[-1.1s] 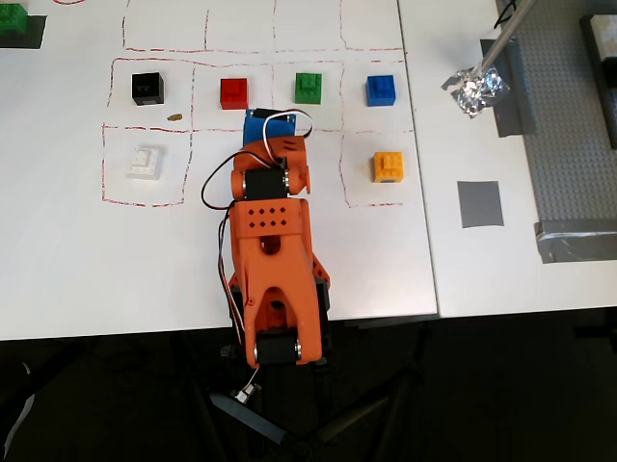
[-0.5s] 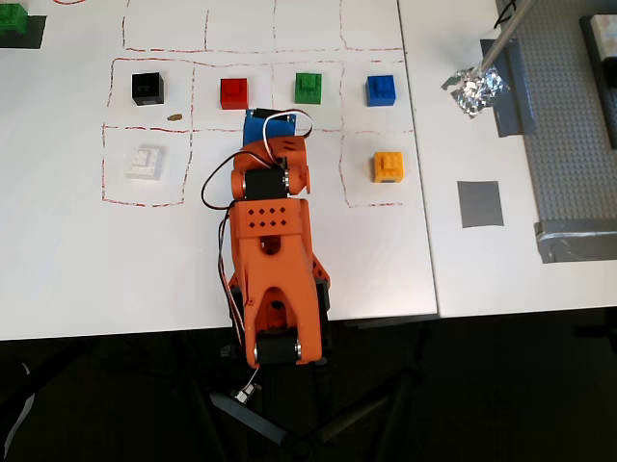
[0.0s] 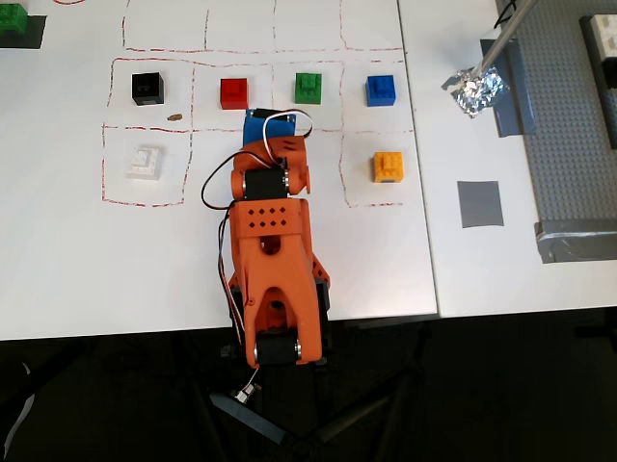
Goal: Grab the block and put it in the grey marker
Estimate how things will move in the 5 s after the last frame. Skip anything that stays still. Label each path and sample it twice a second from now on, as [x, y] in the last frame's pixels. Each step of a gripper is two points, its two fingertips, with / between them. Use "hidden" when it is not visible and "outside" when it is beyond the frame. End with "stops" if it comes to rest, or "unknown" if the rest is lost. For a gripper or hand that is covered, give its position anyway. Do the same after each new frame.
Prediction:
gripper: [272, 126]/[272, 126] [272, 126]/[272, 126] [272, 130]/[272, 130] [272, 112]/[272, 112] [311, 68]/[311, 68] [338, 94]/[347, 89] [338, 103]/[371, 91] [352, 102]/[396, 90] [361, 91]/[405, 79] [363, 94]/[407, 83] [371, 98]/[394, 93]

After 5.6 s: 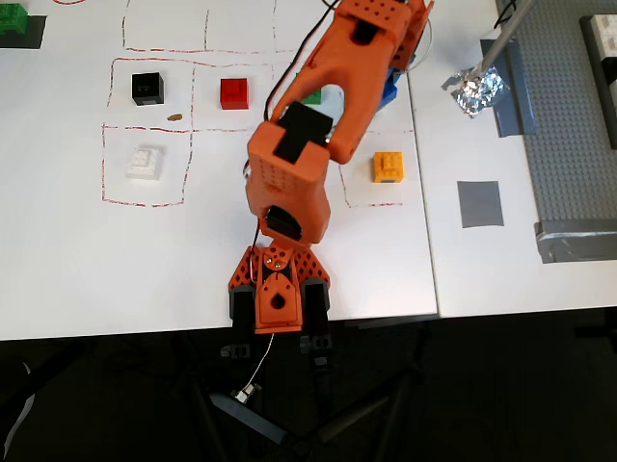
blue block: [381, 92] hidden hidden hidden hidden hidden [492, 204] stops
gripper: [363, 105]/[383, 91] [405, 147]/[410, 121] [468, 211]/[467, 186] [476, 227]/[474, 202] [484, 228]/[481, 200] [468, 222]/[463, 167] [383, 149]/[379, 117] [303, 116]/[303, 116] [276, 128]/[276, 128] [269, 121]/[269, 121] [269, 127]/[269, 127]

